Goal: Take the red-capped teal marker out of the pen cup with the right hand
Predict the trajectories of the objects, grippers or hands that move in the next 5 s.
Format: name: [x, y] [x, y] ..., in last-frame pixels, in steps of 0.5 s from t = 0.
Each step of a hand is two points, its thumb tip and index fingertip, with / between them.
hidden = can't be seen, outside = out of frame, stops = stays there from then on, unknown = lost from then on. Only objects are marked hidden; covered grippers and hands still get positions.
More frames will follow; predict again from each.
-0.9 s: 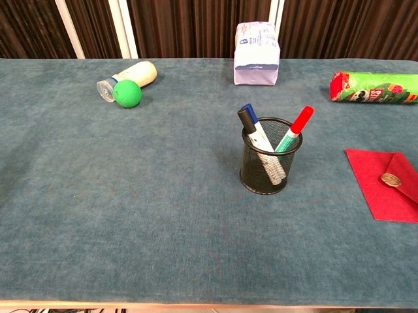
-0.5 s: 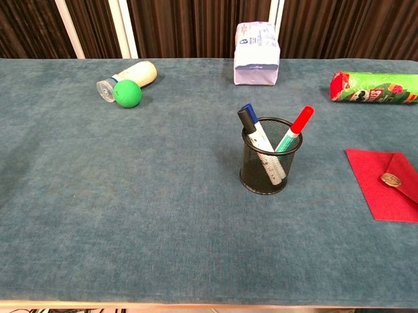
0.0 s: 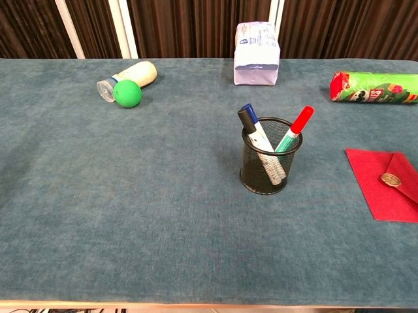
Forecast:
red-capped teal marker: [285, 143] [285, 143] [285, 143] [285, 143] [285, 143] [285, 143] [286, 143] [294, 131] [328, 78] [380, 72] [343, 106]
right robot hand: outside outside [380, 129]/[356, 100] [319, 122]/[305, 104] [306, 127]/[296, 112] [295, 133]/[289, 121] [297, 132]/[293, 123] [304, 117]/[304, 110] [340, 62]/[339, 53] [394, 51]/[393, 43] [351, 93]/[352, 86]

